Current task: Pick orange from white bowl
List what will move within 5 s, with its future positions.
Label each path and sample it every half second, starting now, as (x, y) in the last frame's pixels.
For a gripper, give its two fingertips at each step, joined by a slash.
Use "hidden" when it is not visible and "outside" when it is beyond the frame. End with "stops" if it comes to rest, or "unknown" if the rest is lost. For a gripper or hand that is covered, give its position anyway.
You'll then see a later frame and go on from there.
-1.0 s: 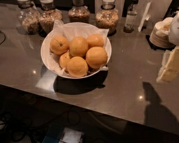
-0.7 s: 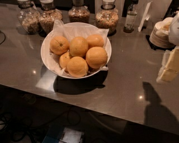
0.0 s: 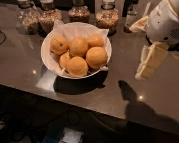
robot gripper: (138, 78)/(131, 29) (116, 71)/(109, 25) (105, 66)/(101, 28) (99, 65)/(99, 32) (98, 66)/(100, 32) (96, 67)/(101, 32) (95, 70)/(100, 32) (95, 72)/(101, 37) (94, 72)/(101, 40) (95, 76)/(102, 46) (94, 78)/(102, 49)

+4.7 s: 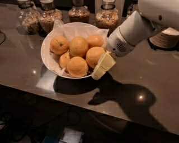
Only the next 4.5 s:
orange: (97, 58) (96, 58) (95, 59) (95, 59) (101, 54) (114, 46) (136, 38) (148, 35) (151, 34) (142, 34)
robot gripper: (95, 78)/(102, 48) (93, 77)/(102, 49) (93, 75)/(101, 51) (92, 72)/(99, 54) (99, 67)/(105, 47) (114, 60)/(118, 37) (136, 55)/(137, 27) (148, 54)/(152, 23) (149, 54)/(155, 21) (139, 56)/(146, 22)

